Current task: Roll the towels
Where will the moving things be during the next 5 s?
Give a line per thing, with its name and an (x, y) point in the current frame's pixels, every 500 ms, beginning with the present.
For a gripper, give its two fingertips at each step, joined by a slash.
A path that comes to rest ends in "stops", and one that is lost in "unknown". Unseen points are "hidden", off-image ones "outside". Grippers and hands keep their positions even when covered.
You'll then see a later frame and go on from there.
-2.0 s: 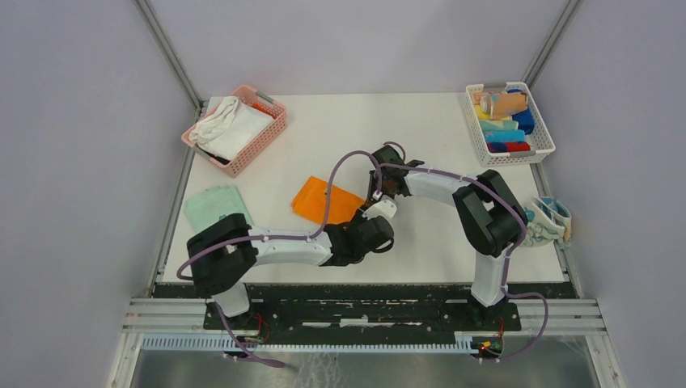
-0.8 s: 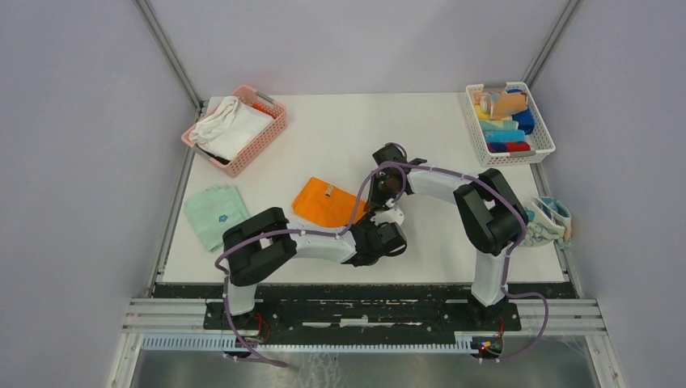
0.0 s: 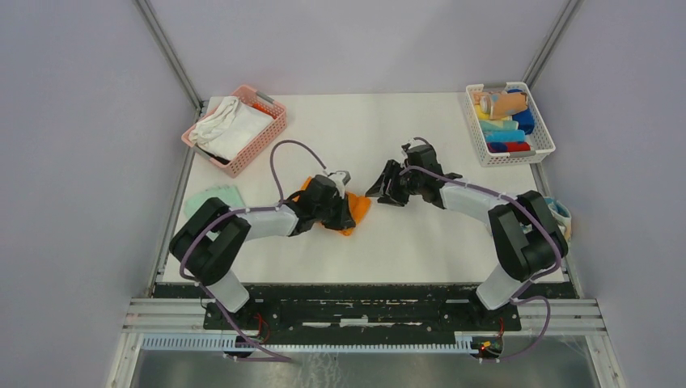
orange towel: (334, 206) (332, 215) (329, 216) (335, 217) (336, 218) (334, 217) (330, 214) (328, 214) (323, 216) (322, 217) (329, 219)
robot's left gripper: (353, 225)/(354, 225) (344, 231)/(344, 230) (342, 230)/(343, 230) (338, 232)/(345, 227) (355, 225)/(371, 229) (358, 232)/(370, 238) (359, 234)/(359, 234) (345, 225)/(345, 225) (341, 229)/(341, 229) (341, 229)/(342, 229) (341, 225)/(351, 220)
robot's right gripper: (367, 194)/(377, 200) (357, 201)/(366, 208) (345, 206)/(353, 211) (358, 212)/(358, 212) (369, 216)/(369, 216) (370, 217)/(370, 217) (365, 215)/(369, 216) (355, 197)/(364, 202) (347, 204)/(355, 210) (342, 206)/(349, 210) (353, 209)/(356, 210)

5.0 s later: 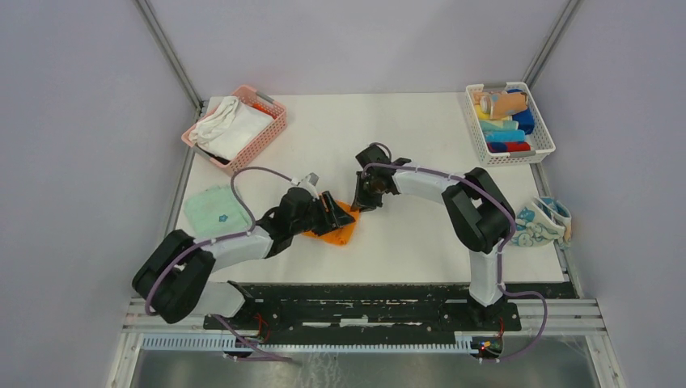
orange towel: (330, 220) (331, 220) (331, 221) (330, 220) (319, 221) (315, 227) (319, 231) (330, 228) (346, 221) stops
robot's left gripper: (343, 224)/(354, 219) (355, 226)/(371, 233) (353, 229)/(365, 237) (350, 233)/(355, 236) (333, 230)/(337, 231) (329, 232)/(332, 231) (333, 235)/(335, 233) (323, 233)/(335, 226) (327, 216)/(339, 212) (359, 221)/(376, 225) (365, 228)/(379, 235)
robot's right gripper: (355, 210)/(357, 210) (361, 213)/(363, 213) (362, 214)/(364, 214) (361, 214)/(364, 214) (358, 200)/(370, 204) (336, 203)/(348, 210) (326, 214)/(332, 217) (349, 213)/(352, 213) (367, 210)/(371, 209) stops

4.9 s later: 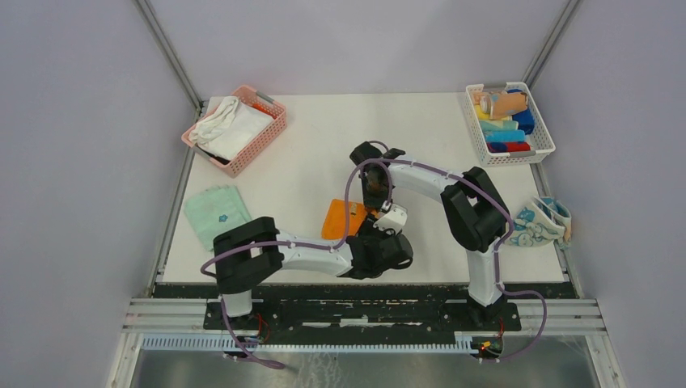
orange towel: (347, 222) (343, 219) (338, 216) (338, 214) (346, 213) (345, 214) (343, 214) (340, 212) (338, 210) (340, 213) (343, 216)
robot's left gripper: (365, 228)/(380, 234) (364, 232)/(367, 233) (338, 226)/(341, 225) (342, 224)/(344, 223) (341, 230)/(353, 227) (356, 220)/(374, 227) (348, 221)/(362, 229) (345, 222)/(349, 223) (342, 221)/(345, 220) (339, 226)/(346, 222) (337, 224)/(357, 224)
robot's right gripper: (371, 212)/(374, 211) (368, 212)/(374, 212) (352, 198)/(366, 203) (344, 201)/(355, 209) (353, 204)/(358, 206) (358, 205)/(362, 207) (359, 207)/(363, 208) (354, 202)/(367, 207) (346, 194)/(357, 202) (342, 201)/(349, 205) (350, 206)/(358, 207)

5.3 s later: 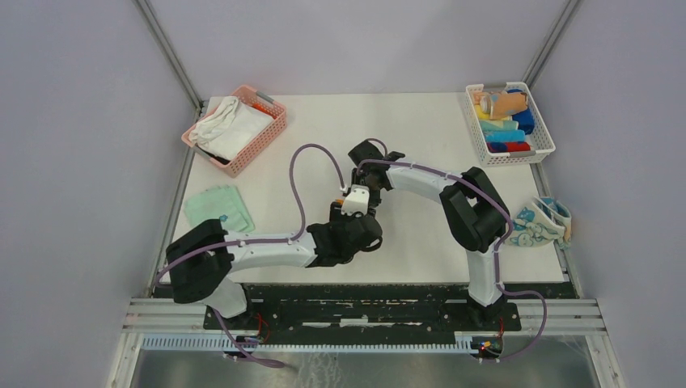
orange towel: (344, 218) (344, 218) (340, 214) (336, 212) (336, 215) (339, 217) (346, 219) (349, 220) (346, 219) (343, 219) (383, 188)
robot's left gripper: (344, 221)/(365, 224) (348, 225)/(364, 231) (342, 225)/(347, 225) (337, 223)/(341, 221) (336, 228)/(342, 223) (324, 224)/(341, 219) (330, 224)/(344, 223) (339, 226)/(342, 225) (336, 227)/(339, 226) (335, 228)/(338, 227) (312, 212)/(328, 205)
robot's right gripper: (353, 207)/(362, 208) (354, 208)/(363, 209) (349, 202)/(363, 204) (338, 196)/(352, 203) (335, 208)/(343, 212) (338, 210)/(348, 211) (346, 211)/(356, 211) (343, 212)/(360, 212) (335, 220)/(352, 222) (336, 221)/(347, 222) (349, 207)/(356, 209)

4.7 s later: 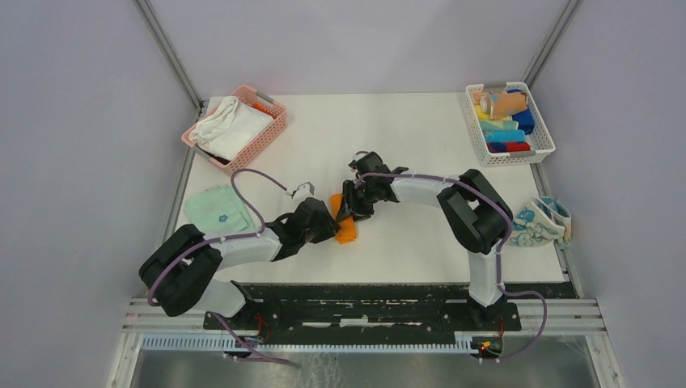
orange towel: (343, 219) (412, 166) (484, 121) (522, 102) (513, 104) (508, 113) (506, 118) (509, 122) (510, 124) (512, 125) (513, 135)
robot's left gripper: (331, 230)/(339, 226) (288, 193)/(308, 184) (244, 175)/(273, 166) (237, 179)/(267, 171) stops
robot's right gripper: (338, 221)/(346, 222) (374, 174)/(379, 178) (489, 119)/(490, 126) (522, 98)/(521, 105) (510, 105)/(510, 112) (505, 113)/(505, 122) (505, 109)/(505, 127) (507, 111)/(508, 132) (509, 112)/(512, 133) (512, 103)/(515, 113) (502, 115)/(504, 122)

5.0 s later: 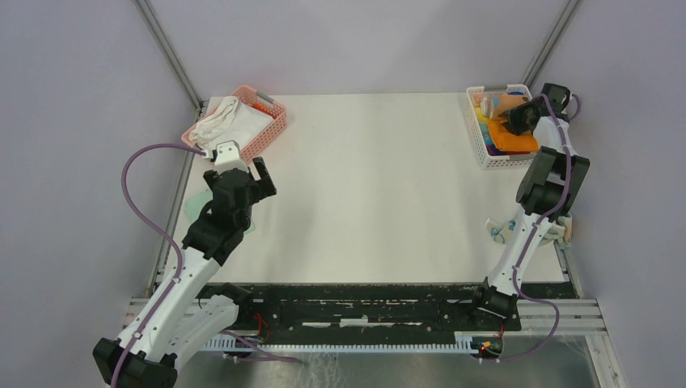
orange towel: (512, 135) (512, 135) (511, 134) (510, 134) (509, 130) (477, 145) (428, 171) (380, 198) (363, 208) stops
robot's left gripper: (235, 181)/(265, 173) (234, 181)/(264, 172) (236, 180)/(266, 173) (236, 181)/(266, 174) (237, 181)/(267, 174) (245, 181)/(275, 176) (271, 188)/(297, 185) (330, 219)/(350, 216) (355, 216)/(366, 214) (365, 220)/(371, 220) (354, 219)/(365, 218)
robot's right gripper: (502, 116)/(504, 123) (515, 107)/(523, 121) (517, 132)/(527, 149) (513, 137)/(521, 151) (518, 136)/(519, 137) (453, 100)/(454, 101) (339, 166)/(340, 166) (364, 210)/(368, 211) (368, 209)/(381, 214) (376, 200)/(388, 206) (375, 201)/(378, 203)

